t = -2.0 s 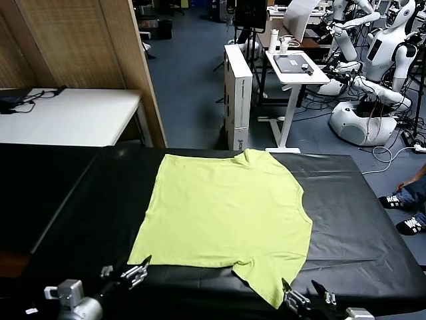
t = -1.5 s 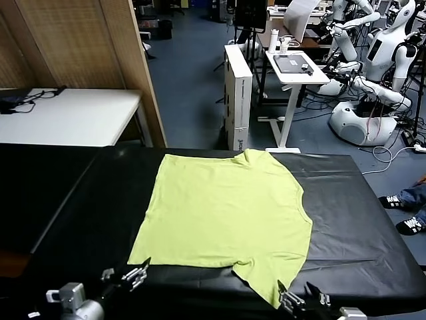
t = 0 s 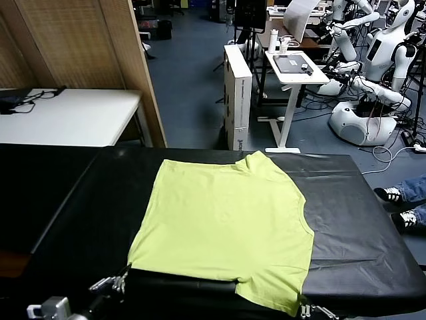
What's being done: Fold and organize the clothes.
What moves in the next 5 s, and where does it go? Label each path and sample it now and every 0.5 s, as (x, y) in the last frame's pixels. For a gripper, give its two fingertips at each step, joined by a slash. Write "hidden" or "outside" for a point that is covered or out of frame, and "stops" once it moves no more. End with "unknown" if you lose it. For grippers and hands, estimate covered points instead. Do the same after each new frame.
lime green t-shirt: (227, 224) (227, 216) (226, 202) (227, 199) (226, 198) (227, 197) (227, 197) (227, 197) (227, 197) (224, 202) (215, 217)
robot's left gripper: (130, 264)/(133, 264) (135, 236)/(138, 236) (140, 218)/(142, 218) (145, 212)/(147, 211) (144, 209)/(146, 209) (148, 202)/(150, 202) (136, 204)/(156, 203) (132, 222)/(156, 220) (136, 226)/(156, 224) (138, 228)/(140, 228) (119, 249)/(121, 249)
robot's right gripper: (302, 278)/(299, 278) (303, 228)/(300, 228) (301, 207)/(298, 207) (292, 199)/(290, 199) (292, 200)/(290, 200) (293, 200)/(290, 200) (309, 206)/(284, 209) (316, 229)/(291, 235) (308, 234)/(299, 236) (307, 248)/(304, 248) (301, 260)/(298, 261)

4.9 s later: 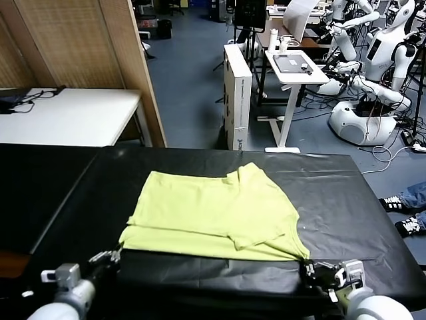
lime green t-shirt: (216, 215) (209, 224) (209, 224) (209, 224) (209, 224) (209, 224) (209, 224) (209, 224) (209, 224) (209, 225) (208, 228)
robot's left gripper: (122, 243)/(124, 243) (110, 257)/(117, 257) (98, 251)/(126, 251) (114, 203)/(138, 203) (126, 178)/(148, 177) (126, 178)/(147, 176) (132, 179)/(152, 177) (133, 181)/(153, 180) (139, 180)/(153, 180) (145, 181)/(148, 180) (139, 180)/(141, 179)
robot's right gripper: (302, 259)/(299, 260) (305, 263)/(291, 266) (306, 243)/(278, 251) (299, 196)/(275, 201) (284, 177)/(263, 181) (274, 174)/(255, 178) (274, 176)/(255, 179) (271, 177)/(252, 181) (264, 180)/(253, 182) (261, 178)/(259, 178) (265, 174)/(263, 174)

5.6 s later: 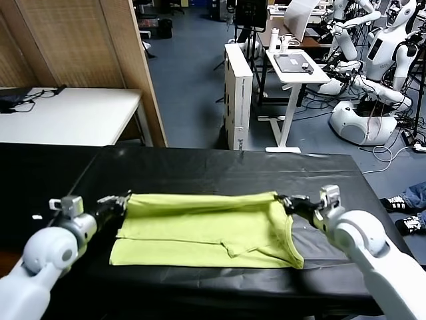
lime green t-shirt: (206, 232) (207, 238) stops
robot's left gripper: (130, 192)/(134, 193) (132, 220)/(135, 221) (124, 229)/(127, 230) (119, 232)/(130, 233) (107, 219)/(132, 219) (116, 212)/(139, 210) (121, 214)/(139, 212) (125, 212)/(127, 212) (109, 207)/(131, 206) (109, 229)/(131, 225) (110, 240)/(131, 235)
robot's right gripper: (280, 203)/(278, 203) (278, 225)/(277, 226) (278, 233)/(276, 234) (280, 231)/(271, 236) (294, 211)/(271, 218) (291, 207)/(269, 210) (284, 207)/(274, 209) (282, 208)/(280, 208) (293, 192)/(271, 196) (304, 184)/(281, 190) (305, 187)/(282, 194)

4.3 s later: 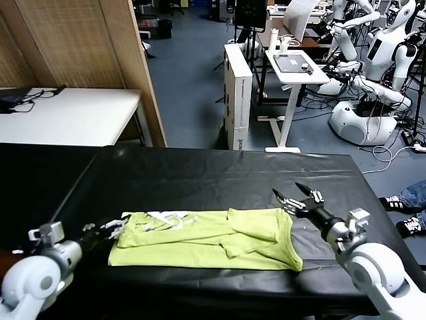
lime green t-shirt: (206, 240) (206, 240) (206, 240) (206, 240) (205, 240) (162, 239) (171, 238) (186, 237) (191, 237) (195, 238) (197, 239)
robot's left gripper: (107, 219)/(130, 215) (110, 237)/(131, 233) (112, 242)/(132, 237) (121, 245)/(141, 240) (129, 242)/(133, 241) (88, 234)/(91, 234) (110, 224)/(113, 224) (179, 230)/(182, 230) (206, 231)/(209, 231) (219, 232)/(222, 232) (217, 235)/(230, 235)
robot's right gripper: (299, 181)/(276, 187) (306, 186)/(283, 193) (304, 188)/(281, 195) (301, 188)/(277, 196) (297, 189)/(274, 197) (298, 193)/(274, 200) (308, 204)/(283, 210) (318, 218)/(291, 224) (317, 220)/(291, 226) (315, 222)/(289, 228) (306, 221)/(280, 229)

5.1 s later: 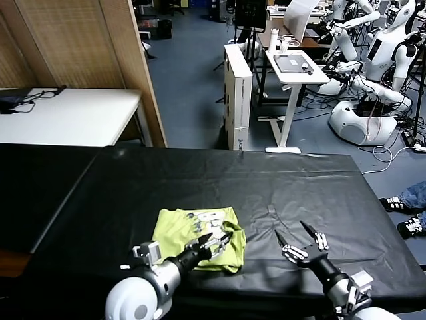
lime green t-shirt: (197, 239) (198, 239) (198, 239) (198, 239) (198, 239) (198, 239) (199, 239) (166, 237) (99, 222) (149, 223) (160, 227)
robot's left gripper: (214, 235)/(232, 235) (171, 225)/(194, 225) (156, 228)/(181, 227) (152, 228)/(176, 227) (146, 225)/(169, 223) (148, 234)/(171, 230) (162, 232)/(166, 231) (139, 224)/(141, 223) (73, 201)/(76, 200) (159, 208)/(162, 207) (193, 220)/(210, 217)
robot's right gripper: (301, 221)/(276, 230) (264, 219)/(242, 232) (246, 211)/(226, 228) (260, 207)/(238, 220) (266, 202)/(242, 214) (269, 203)/(245, 216) (269, 203)/(245, 216) (271, 207)/(246, 219) (266, 213)/(242, 224) (266, 223)/(242, 234) (258, 227)/(234, 236)

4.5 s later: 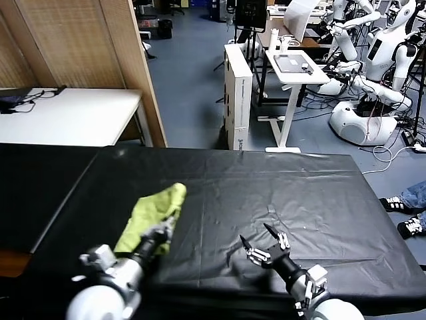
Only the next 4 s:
lime green t-shirt: (149, 223) (160, 227) (170, 230) (176, 233) (202, 233) (219, 234) stops
robot's left gripper: (159, 208)/(162, 207) (193, 220)/(210, 217) (166, 213)/(190, 213) (157, 217)/(182, 216) (148, 216)/(173, 213) (142, 211)/(167, 208) (125, 205)/(151, 204) (106, 223)/(135, 223) (84, 244)/(116, 244)
robot's right gripper: (266, 223)/(242, 234) (258, 227)/(234, 236) (234, 231)/(211, 237) (220, 235)/(208, 238) (239, 235)/(237, 235) (265, 233)/(260, 234) (288, 210)/(262, 218) (311, 208)/(280, 216) (333, 241)/(298, 247)

